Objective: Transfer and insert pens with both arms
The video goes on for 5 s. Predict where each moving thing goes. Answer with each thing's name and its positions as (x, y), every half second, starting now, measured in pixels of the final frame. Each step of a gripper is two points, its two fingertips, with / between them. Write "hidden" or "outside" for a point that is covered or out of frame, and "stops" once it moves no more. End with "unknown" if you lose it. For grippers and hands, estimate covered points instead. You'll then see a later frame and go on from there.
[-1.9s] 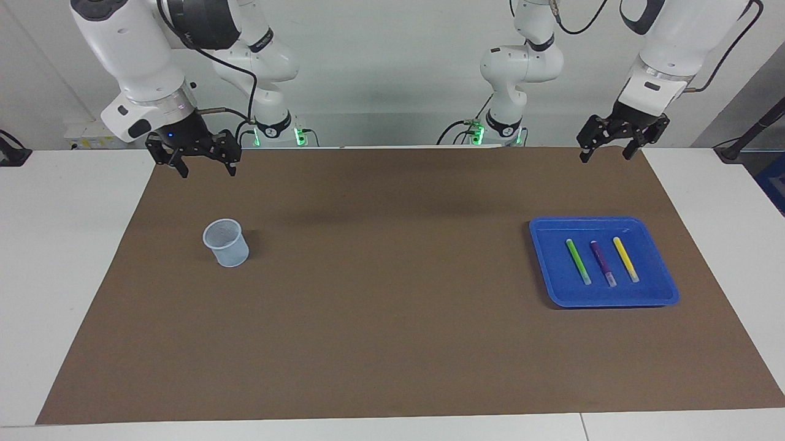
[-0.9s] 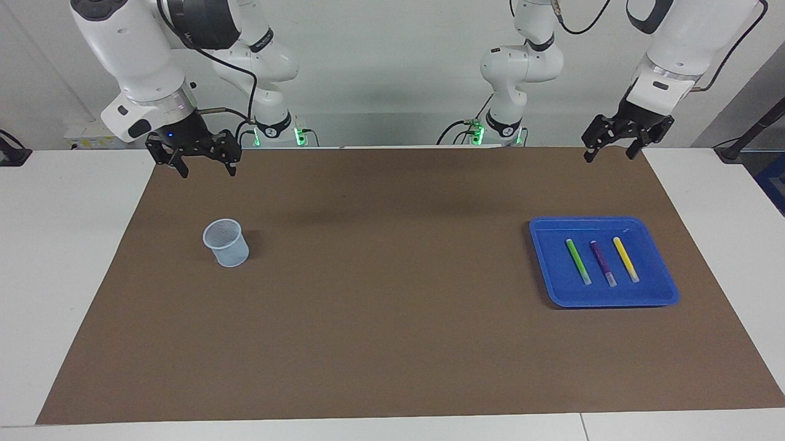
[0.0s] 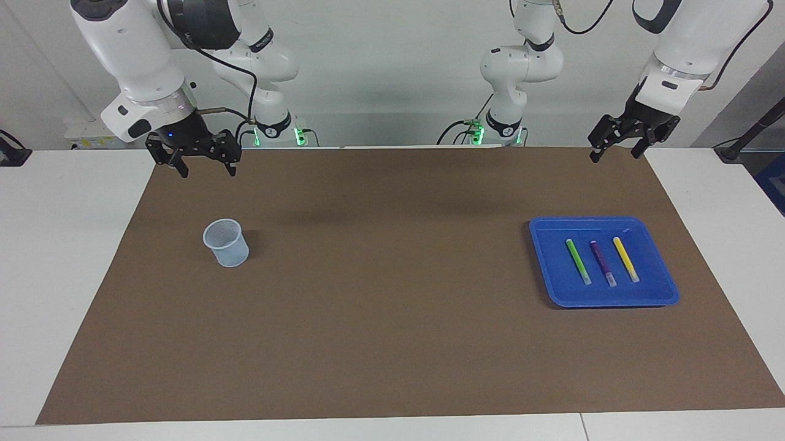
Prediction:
purple pen: (602, 263) (602, 263) (602, 263) (602, 263) (602, 263) (602, 263) (602, 263) (602, 263) (602, 263) (611, 263) (618, 262)
robot's left gripper: (598, 159)/(635, 155) (599, 163)/(636, 160) (589, 185)/(625, 181) (581, 202)/(615, 199) (579, 229)/(612, 226) (580, 253)/(612, 249) (576, 270)/(607, 266) (570, 274)/(597, 270) (575, 275)/(591, 272) (577, 273)/(578, 272) (570, 274)/(590, 271)

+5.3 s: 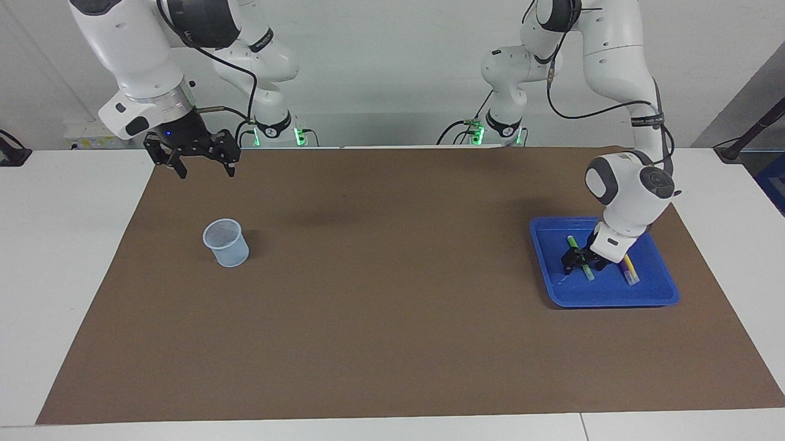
green pen: (581, 257) (582, 257) (582, 257) (580, 257) (581, 257) (586, 252) (591, 243) (581, 227) (551, 213) (520, 201) (489, 191)
robot's left gripper: (569, 273)/(599, 269) (570, 271)/(600, 268) (574, 270)/(595, 267) (580, 269)/(588, 268) (583, 268)/(588, 267) (598, 261)/(603, 260) (599, 251)/(603, 249) (594, 236)/(595, 232) (568, 221)/(567, 216) (529, 208)/(527, 203) (491, 192)/(489, 187)
robot's right gripper: (185, 178)/(230, 176) (185, 186)/(231, 183) (187, 186)/(232, 184) (190, 186)/(235, 183) (191, 190)/(236, 187) (197, 189)/(241, 183) (200, 177)/(243, 171) (214, 173)/(255, 165) (252, 166)/(288, 160) (285, 161)/(318, 157) (304, 161)/(332, 158)

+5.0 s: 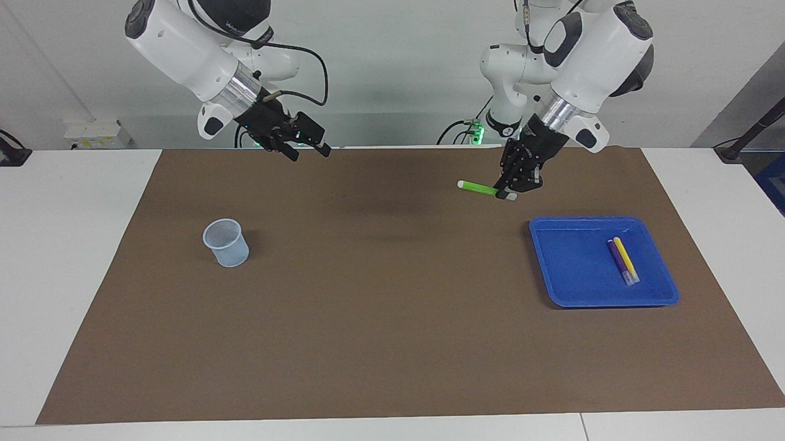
green pen: (487, 190) (463, 177) (454, 169) stops
robot's left gripper: (489, 192)/(487, 186) (471, 184)/(469, 179) (468, 176)/(466, 171) (467, 176)/(465, 171) (463, 174)/(461, 169) stops
robot's right gripper: (306, 161)/(334, 158) (354, 163)/(377, 163) (395, 156)/(416, 157) (410, 147)/(434, 147) (420, 158)/(443, 157) (427, 162)/(447, 162) (434, 161)/(449, 161) stops

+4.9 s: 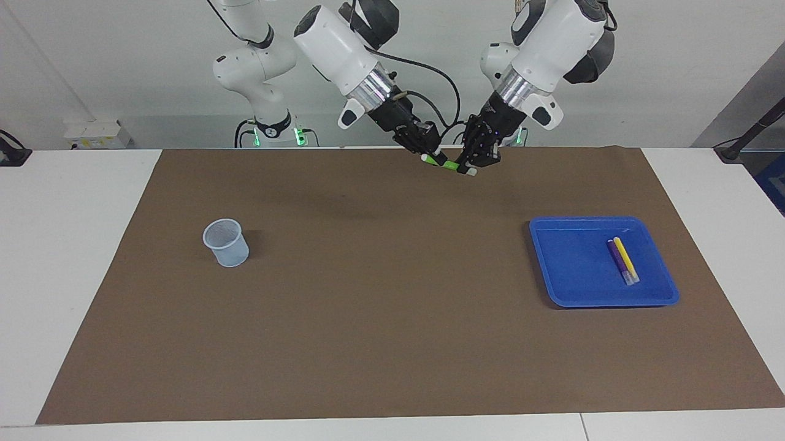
green pen: (449, 165) (440, 168) (418, 175) (342, 186) (276, 194) (235, 205) (226, 227) (230, 248) stops
robot's left gripper: (461, 172)/(460, 167) (461, 172)/(457, 161) (463, 173)/(457, 154) (475, 169)/(482, 157) (539, 173)/(554, 168) (570, 193)/(589, 191) (590, 226)/(610, 224) (601, 245)/(621, 243) (610, 261)/(630, 259) (611, 266)/(631, 265) (614, 267)/(634, 266)
robot's right gripper: (439, 163)/(444, 163) (438, 165)/(443, 165) (412, 175)/(418, 174) (334, 187)/(341, 185) (258, 201)/(265, 198) (222, 215)/(229, 211) (216, 223)/(223, 219) (207, 227)/(231, 213) (219, 212)/(248, 197) (266, 193)/(299, 184) (298, 179)/(331, 179)

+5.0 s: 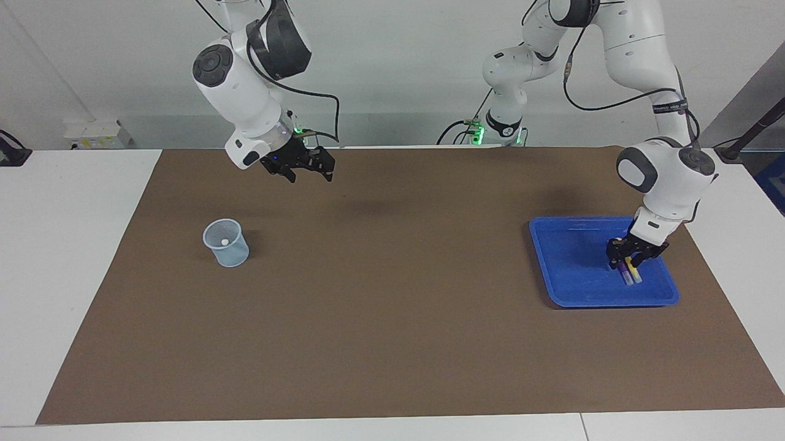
purple pen: (619, 262) (619, 262) (619, 262) (619, 262) (616, 262) (615, 259) (607, 249) (590, 238) (565, 223) (520, 201) (489, 188)
robot's left gripper: (614, 267)/(634, 266) (609, 272)/(629, 270) (609, 272)/(628, 271) (612, 272)/(629, 271) (619, 273)/(625, 272) (620, 269)/(626, 268) (612, 261)/(616, 259) (597, 248)/(597, 244) (584, 228)/(580, 223) (530, 209)/(527, 204) (494, 195)/(492, 190)
robot's right gripper: (295, 180)/(329, 179) (313, 175)/(342, 181) (334, 174)/(360, 183) (339, 176)/(362, 186) (339, 176)/(362, 186) (339, 176)/(362, 186) (339, 176)/(362, 186) (339, 176)/(362, 186) (339, 176)/(362, 186) (347, 172)/(368, 182) (378, 162)/(395, 170)

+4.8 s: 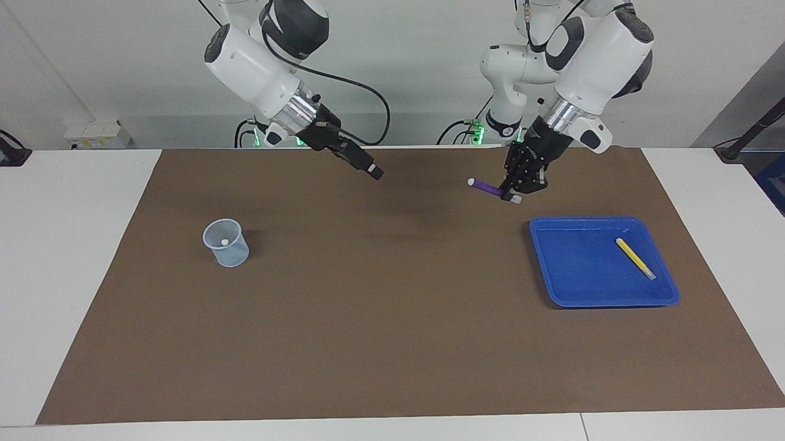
purple pen: (494, 190) (480, 185) (468, 181) (461, 178) (460, 176) (460, 176) (460, 176) (461, 176) (450, 181) (385, 190) (321, 189)
robot's left gripper: (506, 199)/(504, 194) (486, 191)/(484, 186) (478, 188)/(476, 183) (472, 185)/(470, 180) (471, 184)/(469, 179) (471, 183)/(469, 178) (472, 183)/(470, 178) (473, 185)/(469, 174) (478, 188)/(470, 162) (517, 188)/(524, 169) (573, 186)/(587, 174)
robot's right gripper: (361, 168)/(379, 177) (394, 163)/(411, 169) (428, 167)/(446, 172) (436, 171)/(453, 176) (444, 174)/(458, 178) (448, 175)/(458, 178) (451, 177)/(455, 178) (451, 177)/(455, 178) (434, 185)/(439, 185) (382, 196)/(388, 195) (316, 198)/(323, 195)

